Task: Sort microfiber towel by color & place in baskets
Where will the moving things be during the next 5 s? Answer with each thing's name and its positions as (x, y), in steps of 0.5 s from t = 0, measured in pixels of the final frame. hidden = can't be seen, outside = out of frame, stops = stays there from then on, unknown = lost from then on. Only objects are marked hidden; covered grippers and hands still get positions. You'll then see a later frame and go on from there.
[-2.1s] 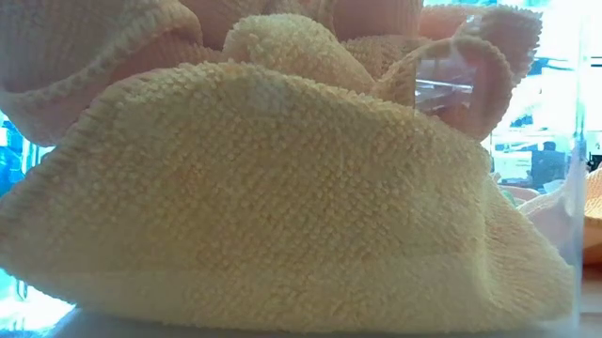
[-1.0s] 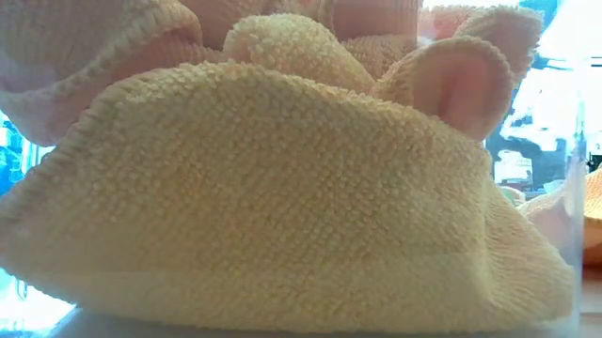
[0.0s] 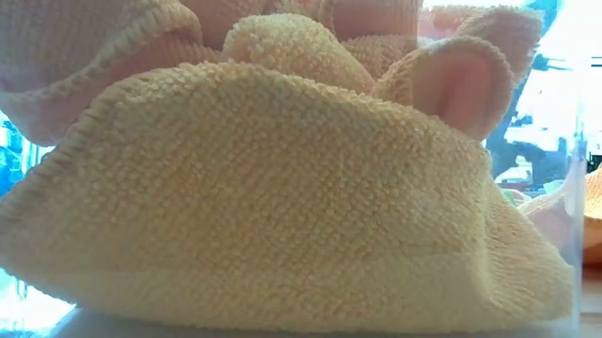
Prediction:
peach microfiber towel: (249, 61) (249, 61) (249, 61) (249, 61) (249, 61) (249, 61) (249, 61) (249, 61) (249, 61) (237, 64) (226, 69)

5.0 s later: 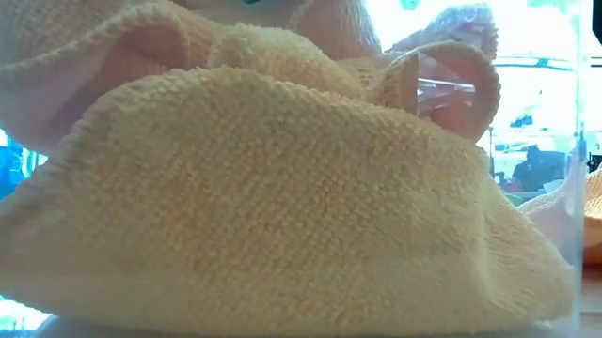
clear plastic bin: (287, 150) (301, 164) stops
yellow-orange microfiber towel: (275, 206) (273, 183) stops
peach microfiber towel: (226, 69) (348, 42) stops
pink microfiber towel: (555, 218) (576, 207) stops

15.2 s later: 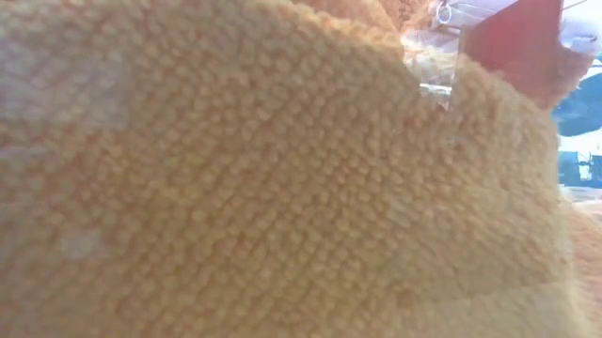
yellow-orange microfiber towel: (273, 183) (273, 183) (273, 183) (273, 183) (273, 183) (273, 183) (273, 183) (273, 183) (273, 183) (271, 186) (287, 186)
pink microfiber towel: (578, 210) (571, 150) (550, 127) hidden hidden hidden hidden hidden hidden hidden hidden

